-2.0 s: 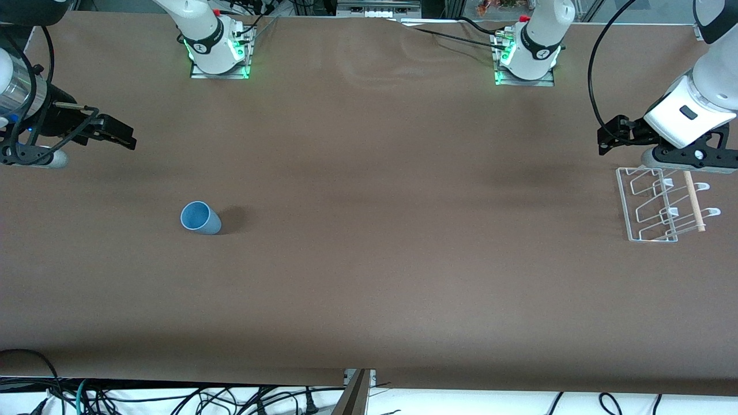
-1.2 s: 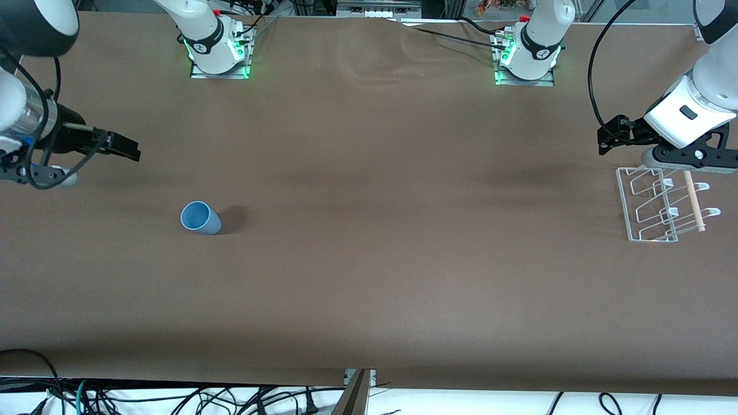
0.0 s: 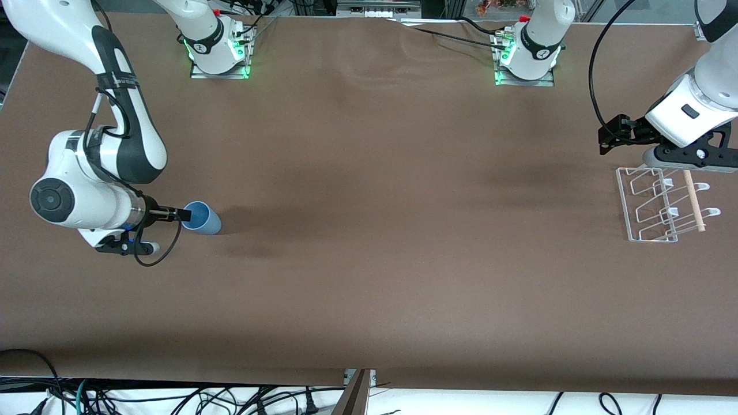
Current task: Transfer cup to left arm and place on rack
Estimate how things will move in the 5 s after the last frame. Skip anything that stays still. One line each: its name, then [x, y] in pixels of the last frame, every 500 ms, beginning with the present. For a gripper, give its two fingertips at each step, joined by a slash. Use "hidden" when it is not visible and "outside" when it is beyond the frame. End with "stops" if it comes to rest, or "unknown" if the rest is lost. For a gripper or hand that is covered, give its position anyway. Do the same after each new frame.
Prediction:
blue plastic cup: [201, 218] [201, 218] [201, 217] [204, 220] [231, 225] [289, 220] [338, 214] [371, 208] [403, 201] [417, 197] [417, 195]
robot's left gripper: [602, 151]/[650, 155] [602, 150]/[649, 154] [602, 148]/[649, 152] [602, 147]/[649, 151] [572, 137]/[614, 144] [520, 157]/[552, 168] [496, 191]/[520, 217] [458, 187]/[466, 228] [437, 180]/[435, 221] [423, 187]/[419, 221] [422, 190]/[418, 219]
robot's right gripper: [153, 214]/[186, 216] [164, 213]/[196, 215] [173, 211]/[196, 213] [187, 215]/[189, 215] [208, 229]/[209, 229] [274, 223]/[276, 223] [336, 210]/[338, 210] [385, 201]/[386, 201] [397, 196]/[399, 196] [403, 191]/[404, 192] [402, 190]/[407, 192]

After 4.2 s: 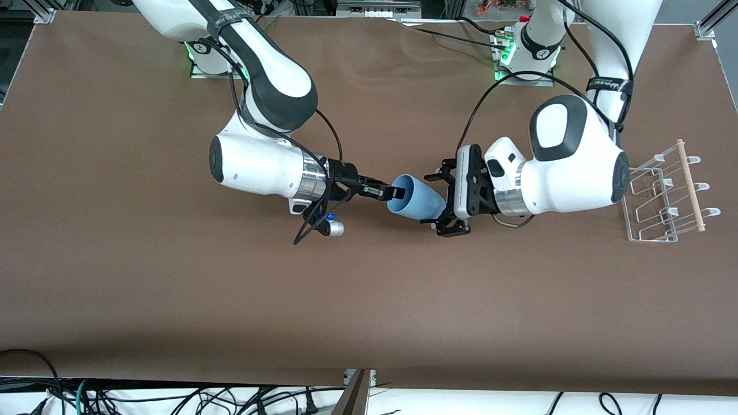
blue plastic cup: [416, 198] [417, 196] [420, 193] [437, 184] [487, 174] [554, 165] [621, 156] [652, 150] [660, 147] [668, 143] [672, 145]
robot's left gripper: [427, 180]/[423, 221] [422, 191]/[419, 219] [422, 189]/[418, 217] [442, 175]/[439, 204] [505, 164]/[502, 192] [565, 139]/[571, 167] [627, 132]/[646, 156] [655, 134]/[674, 156] [674, 124]/[694, 142] [678, 123]/[697, 140] [681, 130]/[697, 149]
robot's right gripper: [401, 193]/[402, 194] [404, 190]/[405, 191] [395, 192]/[406, 198] [340, 200]/[365, 210] [254, 200]/[283, 209] [155, 199]/[195, 202] [104, 181]/[148, 180] [68, 165]/[117, 166] [71, 156]/[119, 155] stops

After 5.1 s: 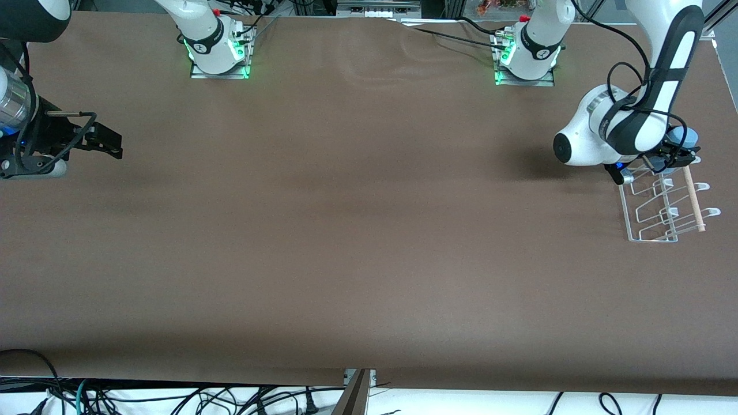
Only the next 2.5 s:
blue plastic cup: [672, 146] [665, 154] [653, 168] hidden hidden hidden
robot's left gripper: [682, 131]/[698, 149] [680, 132]/[695, 152] [681, 134]/[702, 160] [658, 146]/[694, 167] [602, 162]/[641, 176] [582, 162]/[625, 176]

